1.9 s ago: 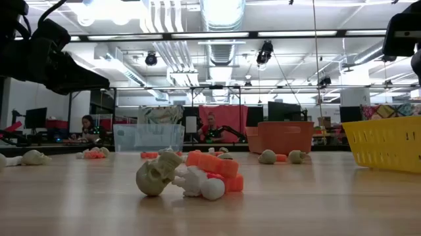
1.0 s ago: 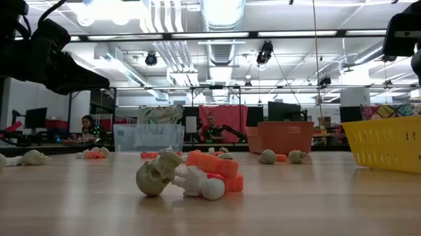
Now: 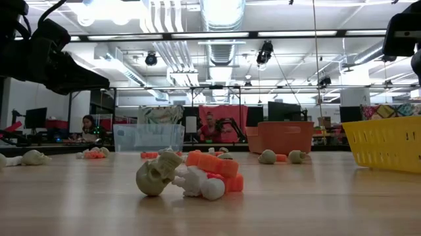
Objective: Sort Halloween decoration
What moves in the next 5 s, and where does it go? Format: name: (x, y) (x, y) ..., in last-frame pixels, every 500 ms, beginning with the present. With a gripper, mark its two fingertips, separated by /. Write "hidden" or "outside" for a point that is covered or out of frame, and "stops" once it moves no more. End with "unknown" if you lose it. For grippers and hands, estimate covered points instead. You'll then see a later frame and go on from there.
robot's left gripper: (108, 83)/(107, 82) (108, 83)/(107, 82) (108, 83)/(107, 82) (108, 83)/(107, 82) (108, 83)/(107, 82) (111, 66)/(110, 60) (112, 33)/(112, 26) (115, 19)/(111, 10) (126, 50)/(124, 41) (144, 39)/(142, 30) (145, 37)/(144, 27)
robot's right gripper: outside outside outside outside outside outside (318, 37)/(315, 43) (297, 37)/(297, 43) (289, 71)/(291, 76) (274, 88)/(277, 93) (249, 111)/(253, 114)

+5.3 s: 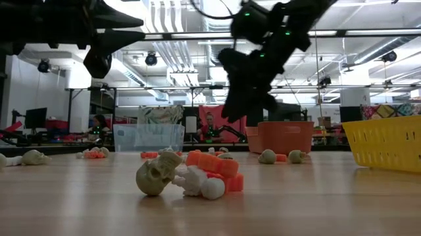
robot's left gripper: (144, 33)/(143, 24) (142, 26)/(140, 16) (141, 24)/(140, 14) (141, 25)/(140, 15) (142, 27)/(140, 17) stops
robot's right gripper: (222, 118)/(227, 122) (203, 140)/(209, 142) (198, 143)/(204, 145) (197, 150)/(203, 151) (200, 152)/(201, 152) (201, 142)/(201, 142) (202, 142)/(203, 142) (201, 142)/(206, 143) (202, 145)/(213, 146) (204, 157)/(213, 157) (205, 157)/(206, 157)

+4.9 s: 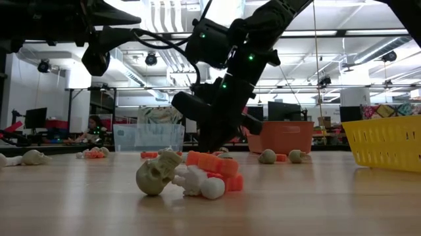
small orange decoration: (208, 155) (222, 120) (233, 93) hidden hidden hidden hidden hidden hidden hidden hidden
robot's left gripper: (142, 30)/(141, 21) (139, 20)/(138, 10) (139, 19)/(137, 8) (139, 19)/(137, 9) (139, 20)/(138, 10) (143, 17)/(143, 10) (154, 32)/(155, 26) (124, 88)/(121, 86) (158, 110)/(157, 112) (167, 126)/(166, 127) (168, 139)/(167, 141)
robot's right gripper: (205, 158)/(206, 158) (202, 126)/(203, 126) (243, 93)/(243, 93) (272, 131)/(272, 131) (270, 135)/(274, 134) (261, 110)/(267, 110) (257, 44)/(259, 49) (277, 15)/(276, 21) (276, 15)/(274, 19) stops

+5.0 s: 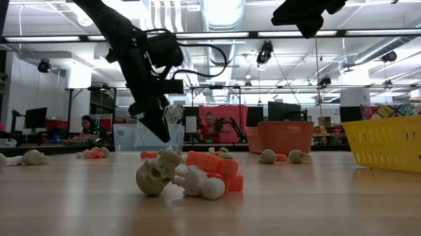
tan toy skull: (166, 153) (166, 153) (167, 153) (169, 153) (169, 154) (171, 154) (171, 154) (170, 154) (174, 142) (194, 92) hidden
robot's left gripper: (168, 139)/(167, 141) (168, 141)/(166, 146) (167, 151)/(164, 156) (163, 154)/(162, 156) (161, 155)/(161, 156) (157, 153)/(153, 156) (175, 147)/(169, 151) (171, 157)/(167, 159) (175, 141)/(174, 142) (198, 70)/(198, 70) (238, 1)/(238, 0)
robot's right gripper: (274, 18)/(273, 22) (275, 19)/(273, 24) (275, 20)/(273, 25) (275, 20)/(273, 25) (276, 22)/(274, 27) (276, 24)/(275, 28) (276, 24)/(274, 28) (276, 24)/(274, 28) (276, 24)/(275, 29) (278, 29)/(276, 33) outside

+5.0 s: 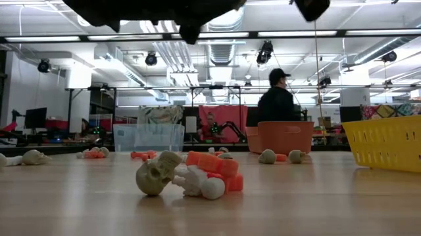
tan toy skull: hidden (306, 10) (353, 58) (369, 83) hidden hidden hidden hidden hidden hidden hidden
robot's left gripper: (238, 1)/(238, 0) (302, 16)/(303, 15) (354, 64)/(355, 63) (361, 86)/(365, 83) (359, 87)/(367, 81) (269, 83)/(271, 80) (166, 97)/(164, 95) (158, 121)/(157, 120) (169, 148)/(169, 151) (166, 158)/(166, 162) (165, 160)/(165, 161)

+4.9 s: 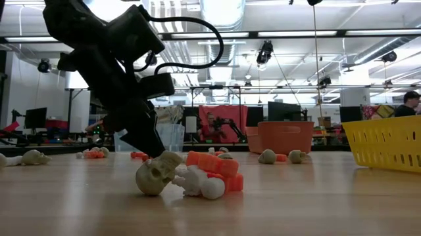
white toy skeleton: hidden (166, 156) (157, 108) (149, 94) (149, 120) (151, 135) (151, 143) stops
robot's left gripper: (165, 159)/(165, 161) (170, 151)/(169, 152) (154, 103)/(154, 103) (147, 92)/(147, 92) (148, 118)/(148, 118) (151, 132)/(151, 132) (151, 131)/(152, 132) (161, 116)/(162, 116) (167, 75)/(168, 73) (161, 46)/(161, 40) (160, 43)/(160, 38)
robot's right gripper: outside outside outside outside outside outside outside outside (268, 4)/(268, 9) (252, 42)/(253, 46) (281, 102)/(284, 103)

